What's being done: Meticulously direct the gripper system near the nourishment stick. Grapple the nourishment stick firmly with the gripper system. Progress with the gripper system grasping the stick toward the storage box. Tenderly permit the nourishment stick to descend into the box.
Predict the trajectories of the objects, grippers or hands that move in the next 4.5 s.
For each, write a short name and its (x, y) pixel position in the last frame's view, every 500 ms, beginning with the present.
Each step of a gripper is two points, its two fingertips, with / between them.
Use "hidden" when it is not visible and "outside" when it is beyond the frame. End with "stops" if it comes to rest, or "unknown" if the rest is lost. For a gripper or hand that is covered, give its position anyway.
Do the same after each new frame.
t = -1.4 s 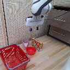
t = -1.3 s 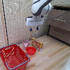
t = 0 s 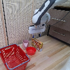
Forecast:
yellow and red snack box: (37, 45) (37, 45) (37, 45) (37, 44) (39, 36) (38, 30) (33, 26) (28, 24) (20, 29) (12, 37)
gripper: (40, 36)/(34, 37) (40, 41)/(34, 42) (40, 42)/(35, 44) (38, 42)/(37, 42) (39, 35)/(38, 35) (39, 27)/(38, 27) (35, 23)/(33, 23) (28, 22)/(26, 22) (20, 26)/(18, 26) (10, 36)/(8, 36)

